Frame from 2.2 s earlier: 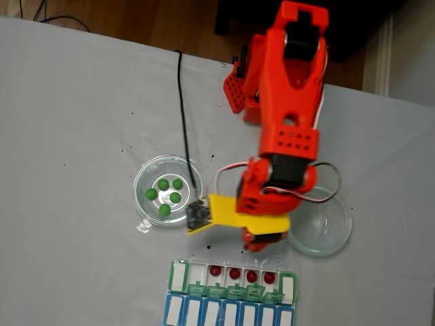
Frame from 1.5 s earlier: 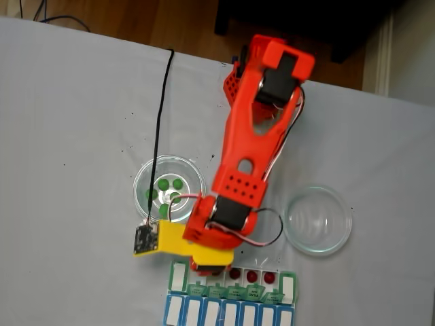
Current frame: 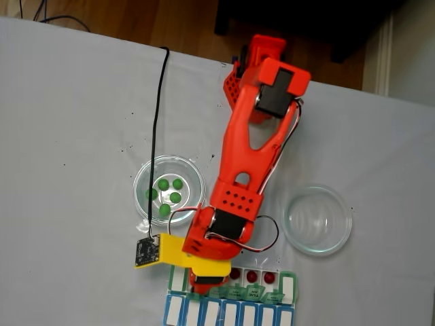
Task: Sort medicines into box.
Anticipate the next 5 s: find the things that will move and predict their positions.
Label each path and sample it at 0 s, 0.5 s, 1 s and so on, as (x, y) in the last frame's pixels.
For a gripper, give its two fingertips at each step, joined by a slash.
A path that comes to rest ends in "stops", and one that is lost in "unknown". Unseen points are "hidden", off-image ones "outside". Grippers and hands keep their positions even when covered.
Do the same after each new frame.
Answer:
red robot gripper: (196, 292)/(198, 278) (196, 292)/(198, 278) (197, 291)/(199, 277) (198, 290)/(200, 271) (201, 272)/(204, 256) (200, 230)/(197, 217) (187, 201)/(178, 190) (178, 191)/(167, 181) (182, 187)/(168, 178) (186, 187)/(171, 179) (187, 188)/(171, 179)

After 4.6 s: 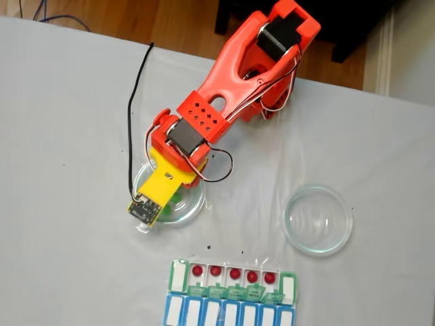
red robot gripper: (187, 187)/(171, 179) (188, 188)/(171, 179) (187, 189)/(171, 180) (188, 190)/(171, 181) (187, 190)/(172, 182) (186, 189)/(173, 182) (188, 179)/(177, 172) (200, 200)/(192, 191) (246, 259)/(243, 247) (269, 290)/(269, 278) (268, 294)/(268, 282)

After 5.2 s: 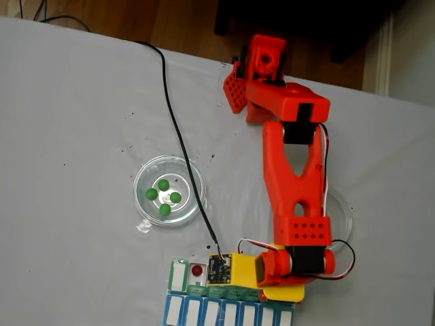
red robot gripper: (268, 295)/(268, 283) (271, 298)/(272, 286) (272, 308)/(273, 289) (271, 295)/(273, 278) (274, 266)/(273, 250) (237, 239)/(238, 223) (200, 211)/(202, 196) (177, 197)/(180, 182) (176, 202)/(179, 186) (175, 207)/(178, 190) (176, 211)/(179, 193)

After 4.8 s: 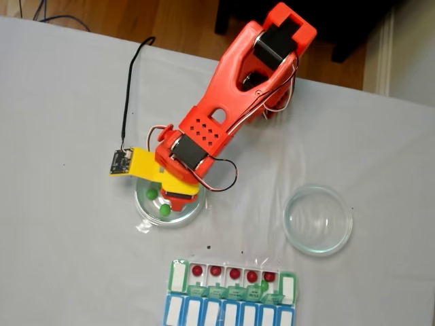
red robot gripper: (176, 210)/(179, 192) (175, 213)/(178, 194) (176, 214)/(179, 195) (177, 214)/(179, 195) (174, 216)/(177, 197) (174, 214)/(177, 198) (176, 211)/(178, 197) (186, 204)/(187, 192) (219, 244)/(219, 232) (246, 278)/(245, 266) (247, 286)/(247, 274)

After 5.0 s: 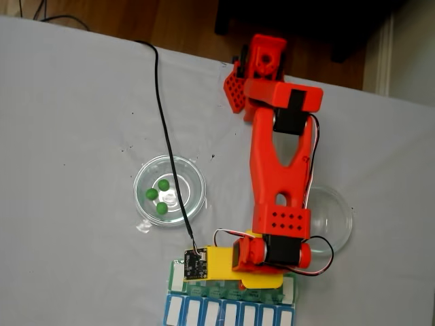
red robot gripper: (247, 286)/(247, 274) (247, 289)/(247, 276) (247, 289)/(249, 276) (247, 288)/(250, 276) (247, 288)/(251, 276) (246, 292)/(251, 277) (246, 295)/(251, 277) (248, 288)/(252, 270) (237, 262)/(239, 246) (199, 223)/(202, 207) (175, 199)/(179, 184)

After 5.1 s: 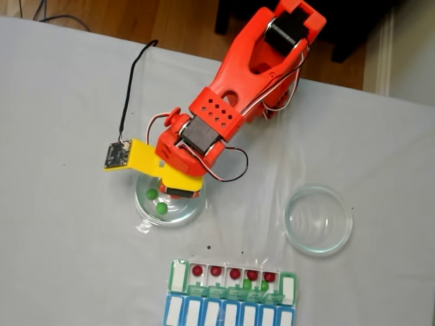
red robot gripper: (174, 198)/(177, 183) (171, 194)/(170, 179) (171, 195)/(168, 180) (172, 196)/(167, 181) (173, 197)/(165, 182) (180, 203)/(171, 187) (179, 204)/(169, 187) stops

